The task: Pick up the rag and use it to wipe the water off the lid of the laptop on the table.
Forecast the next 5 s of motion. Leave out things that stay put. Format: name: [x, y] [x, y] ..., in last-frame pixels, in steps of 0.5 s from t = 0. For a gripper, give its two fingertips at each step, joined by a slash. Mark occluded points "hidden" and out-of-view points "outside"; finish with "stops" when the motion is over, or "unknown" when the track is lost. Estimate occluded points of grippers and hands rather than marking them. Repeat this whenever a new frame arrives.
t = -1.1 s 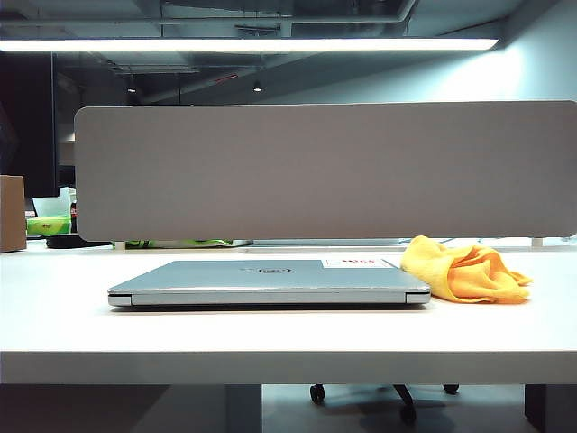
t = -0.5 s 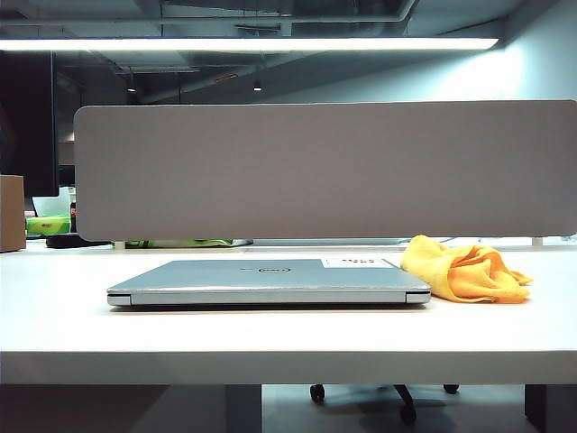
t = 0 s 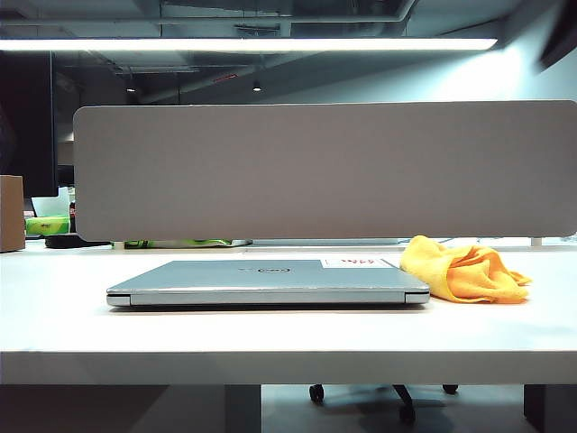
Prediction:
yellow rag: [463, 273] [463, 273] [461, 272] [339, 262] [249, 253] [325, 252] [433, 238] [494, 267] [518, 279] stops
robot's right gripper: [533, 74]/outside [440, 237]/[498, 243] [460, 264]/[463, 264] [304, 117]/[307, 117] [253, 265]/[256, 264] [338, 257]/[341, 255] [484, 138]/[487, 137] [456, 134]/[511, 134] [475, 66]/[477, 66] [512, 34]/[515, 35] [547, 42]/[550, 43]

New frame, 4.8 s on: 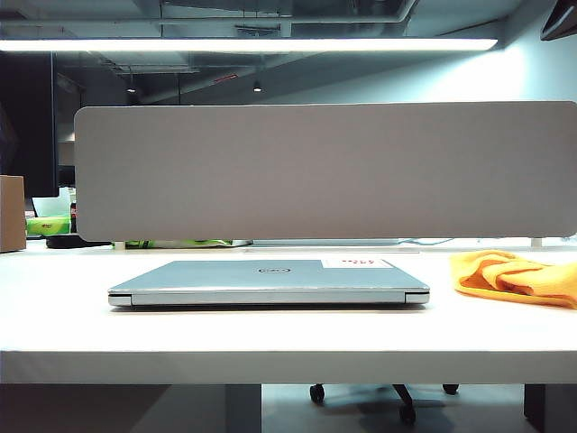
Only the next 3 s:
robot's right gripper: [544, 40]/[547, 40] [550, 61]/[553, 62] [516, 133]/[519, 134] [567, 91]/[570, 91] outside outside outside

